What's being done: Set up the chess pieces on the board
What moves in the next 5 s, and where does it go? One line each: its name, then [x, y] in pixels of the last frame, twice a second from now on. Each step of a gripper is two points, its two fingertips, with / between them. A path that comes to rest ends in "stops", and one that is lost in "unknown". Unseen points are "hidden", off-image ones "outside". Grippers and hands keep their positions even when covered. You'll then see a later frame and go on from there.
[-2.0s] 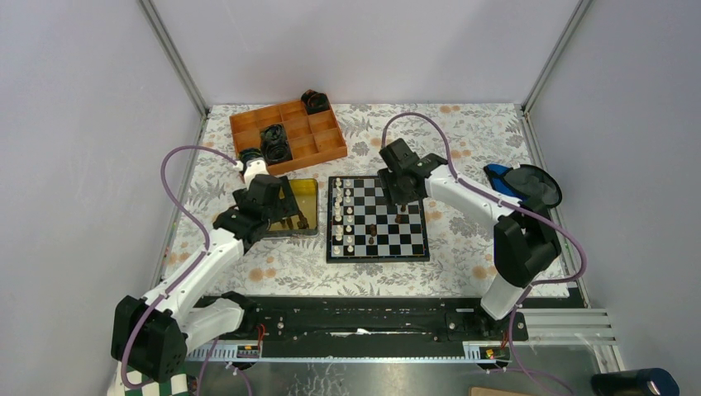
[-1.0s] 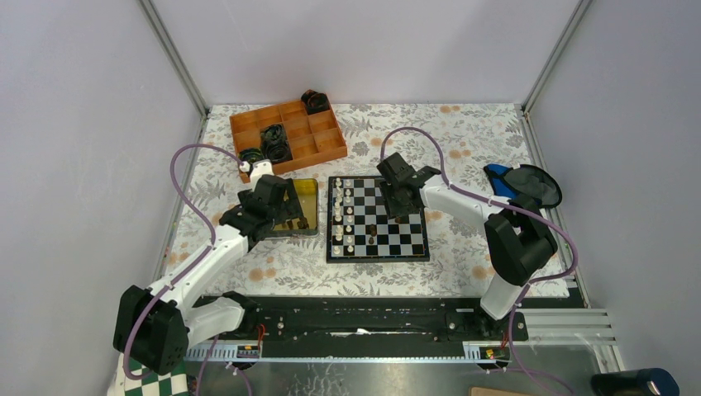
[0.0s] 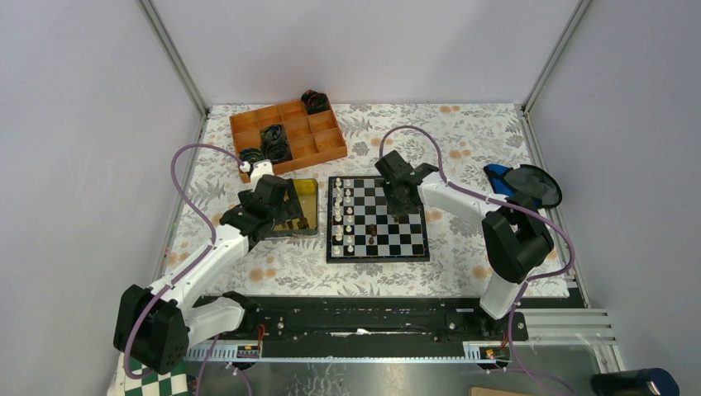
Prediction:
dark chess piece: [398, 217] [401, 181] [413, 171] [413, 177] [413, 179] [412, 179] [412, 179] [412, 179] hidden hidden hidden
robot's right gripper: [396, 214]/[398, 214] [396, 169]/[397, 169] [413, 169]/[414, 169] [411, 174]/[413, 174] [412, 173]/[413, 173] [410, 175]/[414, 174] [408, 169]/[417, 168] [390, 175]/[405, 171] [377, 223]/[394, 216] [372, 224]/[389, 216] [372, 225]/[388, 218]

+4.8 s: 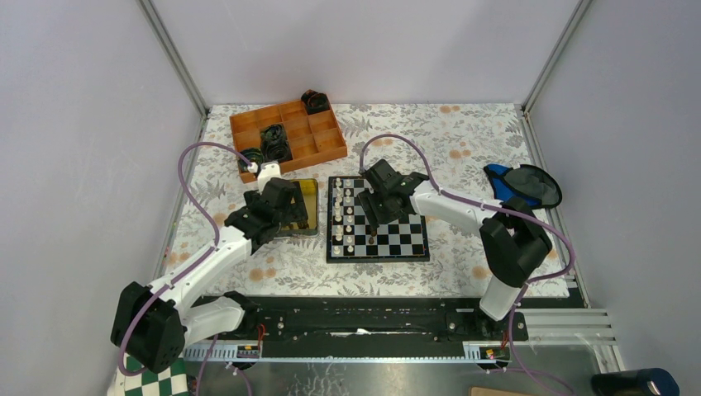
dark chess pawn: [372, 229] [372, 229] [372, 229] [372, 229] [372, 229] [372, 228] hidden hidden [404, 219] stops
robot's right gripper: [372, 225]/[388, 218] [372, 226]/[388, 218] [371, 227]/[385, 220] [369, 228]/[378, 224] [370, 227]/[375, 224] [370, 223]/[371, 223] [375, 212]/[376, 212] [393, 211]/[393, 211] [405, 216]/[405, 216] stops

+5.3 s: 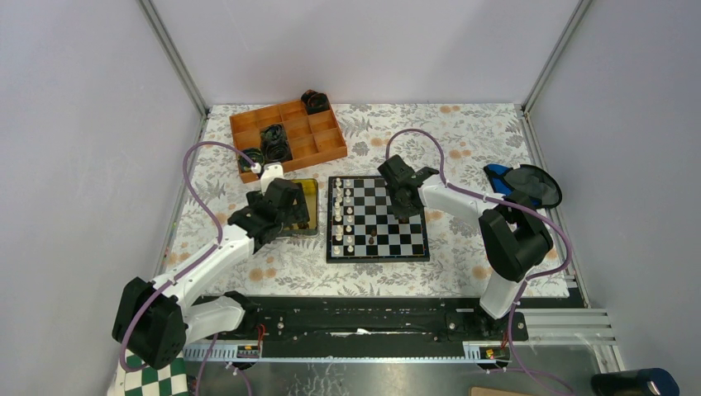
dark chess pawn: [373, 232] [373, 232] [373, 232] [373, 232] [373, 232] [373, 232] [373, 231] [385, 228] [402, 225] stops
robot's right gripper: [401, 216]/[407, 215] [399, 211]/[408, 209] [375, 216]/[388, 211] [369, 226]/[383, 220] [369, 230]/[381, 225] [370, 232]/[377, 229] [374, 230]/[374, 230] [381, 219]/[381, 219] [405, 223]/[405, 223] stops

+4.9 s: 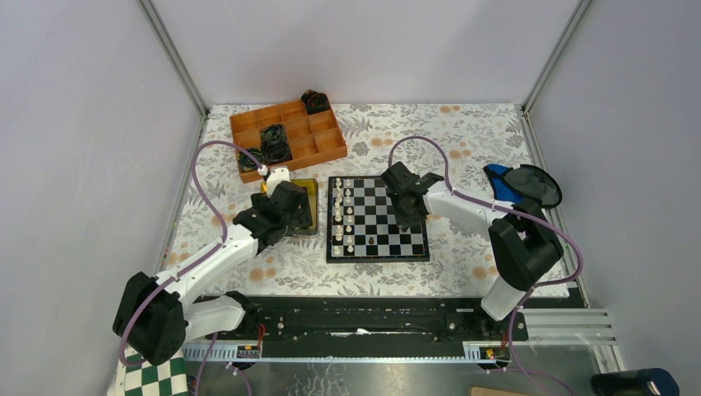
robot's right gripper: [406, 225]/[406, 225] [401, 226]/[408, 225] [400, 223]/[409, 221] [375, 232]/[389, 226] [368, 236]/[381, 229] [366, 236]/[376, 231] [368, 236]/[374, 233] [369, 238]/[373, 236] [372, 239]/[373, 239] [377, 233]/[378, 233] [396, 241]/[397, 241]

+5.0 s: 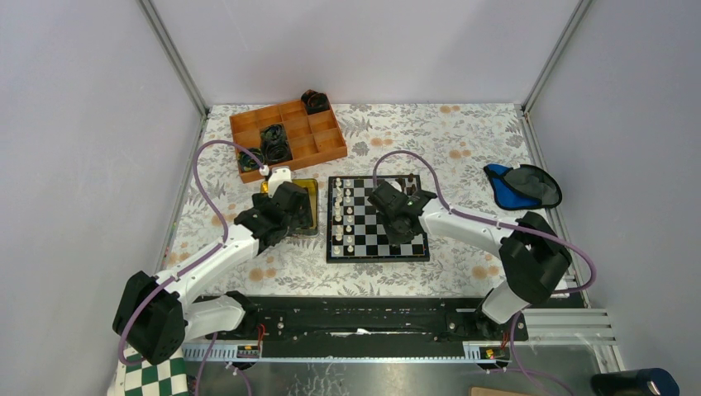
robot's left gripper: [274, 218]/[304, 214] [275, 218]/[305, 215] [275, 219]/[305, 215] [275, 219]/[305, 215] [272, 217]/[303, 213] [267, 201]/[294, 191] [273, 206]/[293, 201] [271, 203]/[289, 199] [277, 199]/[290, 195] [281, 200]/[290, 198] [283, 199]/[287, 198]
robot's right gripper: [397, 241]/[398, 241] [406, 239]/[406, 238] [406, 236]/[407, 236] [401, 237]/[410, 234] [399, 220]/[409, 217] [396, 210]/[405, 207] [392, 207]/[400, 204] stops

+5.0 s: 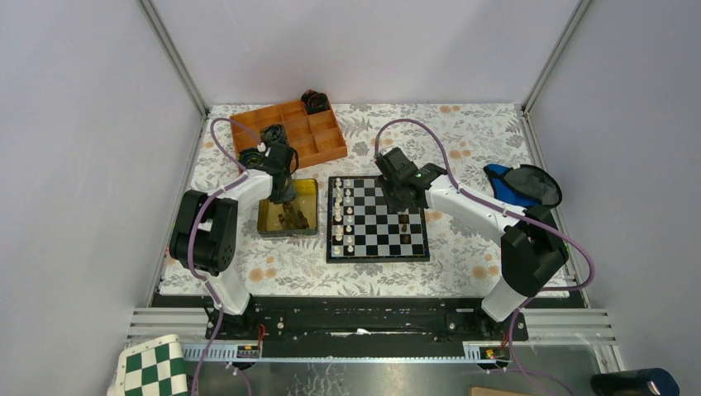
robot's left gripper: [283, 199]/[287, 198] [283, 198]/[285, 198] [280, 197]/[282, 197] [273, 194]/[276, 193] [264, 179]/[267, 178] [287, 183]/[290, 183] [354, 225]/[356, 226] [382, 248]/[384, 249] [403, 242]/[405, 244] stops
robot's right gripper: [393, 206]/[400, 204] [393, 206]/[399, 204] [393, 206]/[399, 203] [393, 206]/[399, 203] [395, 201]/[401, 199] [415, 176]/[422, 176] [451, 163]/[458, 165] [452, 162]/[461, 164] [453, 159]/[462, 162] [459, 157]/[468, 160] [458, 157]/[467, 160]

